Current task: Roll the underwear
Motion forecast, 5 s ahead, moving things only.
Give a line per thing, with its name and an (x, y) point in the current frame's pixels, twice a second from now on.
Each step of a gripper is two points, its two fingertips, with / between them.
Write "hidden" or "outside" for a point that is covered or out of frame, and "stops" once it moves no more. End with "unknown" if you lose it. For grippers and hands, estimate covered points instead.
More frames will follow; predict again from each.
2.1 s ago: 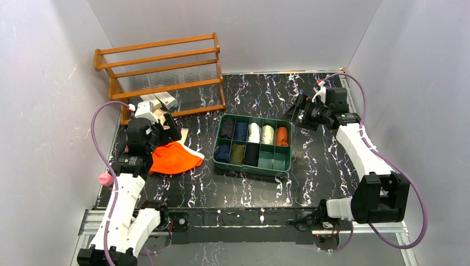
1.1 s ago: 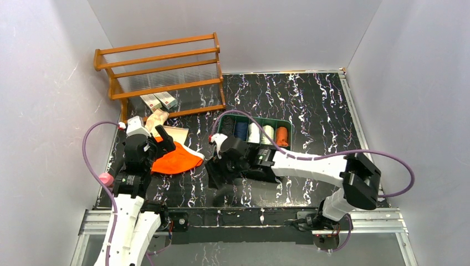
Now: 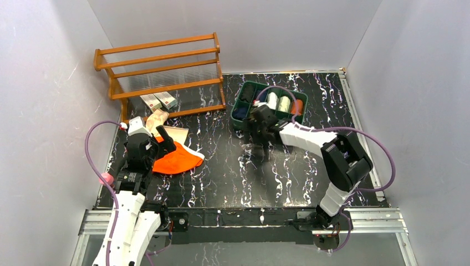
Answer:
green divided organizer tray: (269, 110) (273, 103) (276, 94) stops
orange underwear with white trim: (164, 154) (164, 154) (164, 154) (164, 154) (164, 154) (164, 154) (166, 152) (170, 149) (261, 122) (236, 168) (234, 169)
beige underwear: (165, 130) (165, 130) (165, 130) (165, 130) (165, 130) (165, 130) (165, 130) (165, 130) (174, 135) stops
robot's left gripper: (148, 147)/(171, 140) (151, 147)/(174, 140) (152, 148)/(175, 141) (156, 151)/(178, 144) (169, 160)/(185, 155) (190, 155)/(206, 155) (193, 157)/(204, 159) (206, 140)/(207, 140) (239, 110)/(241, 111) (223, 160)/(225, 160) (209, 161)/(211, 161)
robot's right gripper: (245, 141)/(263, 140) (237, 138)/(253, 136) (241, 119)/(257, 117) (256, 121)/(273, 120) (240, 135)/(254, 136) (240, 151)/(255, 154) (250, 142)/(267, 146) (257, 144)/(274, 148) (277, 126)/(295, 132) (282, 122)/(300, 127) (254, 153)/(266, 155)

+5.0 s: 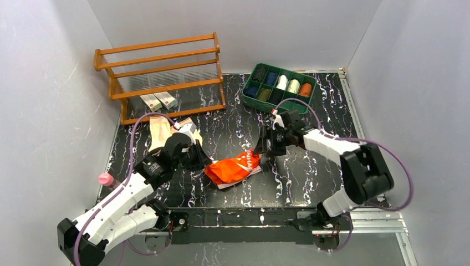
orange underwear with white trim: (234, 169) (226, 156) (211, 132) (223, 138) (240, 162) (238, 164) stops
robot's left gripper: (209, 161)/(210, 161) (204, 162)/(205, 162) (186, 130)/(187, 130) (217, 158)/(219, 158) (235, 175)/(247, 179) (211, 150)/(233, 156) (216, 125)/(234, 132) (234, 127)/(247, 138) (237, 132)/(246, 142) (241, 140)/(242, 141) (240, 143)/(241, 144)
robot's right gripper: (253, 153)/(266, 155) (254, 156)/(256, 156) (239, 115)/(239, 115) (244, 119)/(244, 119) (264, 128)/(275, 131) (245, 172)/(256, 178) (243, 167)/(252, 177) (243, 164)/(252, 176) (249, 172)/(253, 176) (243, 159)/(253, 170) (237, 163)/(245, 172)

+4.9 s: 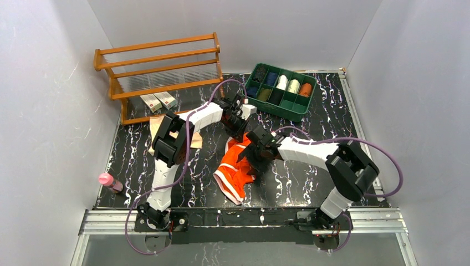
orange underwear with white trim: (236, 167) (236, 168) (232, 161) (233, 165) (235, 170) (237, 175) (237, 175) (243, 155) (246, 164) (248, 169) (248, 165)
robot's left gripper: (241, 142)/(242, 143) (238, 143)/(238, 143) (216, 136)/(217, 136) (197, 171)/(206, 169) (199, 160)/(216, 159) (206, 162)/(218, 162) (214, 163)/(215, 163) (208, 139)/(209, 139) (201, 148)/(202, 148) (211, 156)/(212, 156) (203, 139)/(218, 139)
robot's right gripper: (238, 162)/(248, 173) (240, 170)/(240, 170) (247, 152)/(247, 152) (282, 151)/(282, 151) (272, 142)/(285, 148) (271, 151)/(282, 156) (275, 153)/(275, 153) (278, 131)/(278, 131) (283, 141)/(283, 141) (277, 144)/(277, 144) (273, 124)/(283, 126)

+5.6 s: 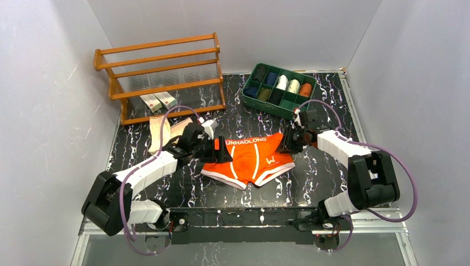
robot's left gripper: (218, 158)/(231, 160) (215, 167)/(229, 169) (203, 167)/(219, 167) (201, 169)/(211, 168) (207, 169)/(210, 169) (206, 173)/(207, 173) (205, 175)/(206, 175) (205, 176)/(206, 176) (203, 173)/(204, 173) (203, 163)/(204, 162) (226, 156)/(227, 156)
robot's right gripper: (276, 150)/(280, 151) (282, 164)/(286, 166) (281, 152)/(288, 157) (245, 150)/(253, 151) (236, 145)/(244, 145) (218, 143)/(228, 141) (216, 147)/(224, 145) (215, 145)/(221, 143) (214, 143)/(214, 143) (213, 135)/(213, 135) (228, 129)/(228, 129)

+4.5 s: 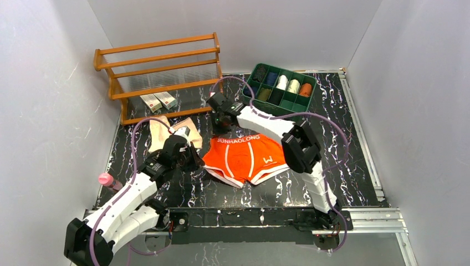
orange underwear with white trim: (246, 159) (254, 156) (262, 154) stops
robot's left gripper: (202, 163)/(204, 163) (224, 156)/(224, 156) (263, 150)/(264, 150) (279, 157)/(280, 157) (284, 161)/(287, 161) (274, 159)/(288, 161) (234, 159)/(253, 161) (244, 160)/(253, 161) (247, 161)/(251, 161) stops
robot's right gripper: (213, 136)/(213, 136) (227, 129)/(227, 129) (261, 120)/(261, 120) (276, 131)/(276, 131) (281, 131)/(283, 132) (282, 126)/(294, 130) (283, 157)/(295, 163) (283, 163)/(290, 167) (288, 166)/(291, 168) (287, 166)/(287, 166) (287, 173)/(287, 173)

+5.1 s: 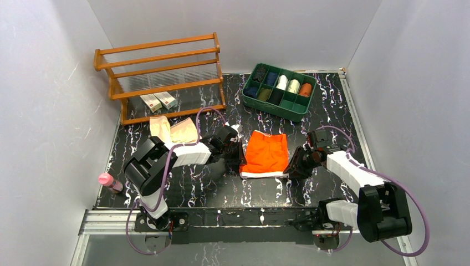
orange underwear with white trim: (265, 154) (256, 161) (246, 168) (242, 170) (242, 169) stops
robot's left gripper: (244, 162)/(246, 163) (225, 175)/(226, 175) (215, 164)/(228, 164) (240, 153)/(245, 154) (230, 156)/(234, 157) (228, 156)/(232, 157) (225, 156)/(230, 157) (233, 150)/(240, 152) (229, 149)/(234, 150) (231, 143)/(238, 144) (218, 160)/(229, 161)
robot's right gripper: (284, 172)/(290, 176) (274, 150)/(278, 152) (255, 148)/(257, 149) (254, 147)/(255, 147) (257, 146)/(258, 146) (250, 162)/(251, 162) (257, 177)/(258, 177) (252, 151)/(253, 151) (255, 146)/(255, 146) (256, 139)/(264, 139) (263, 160)/(271, 162)

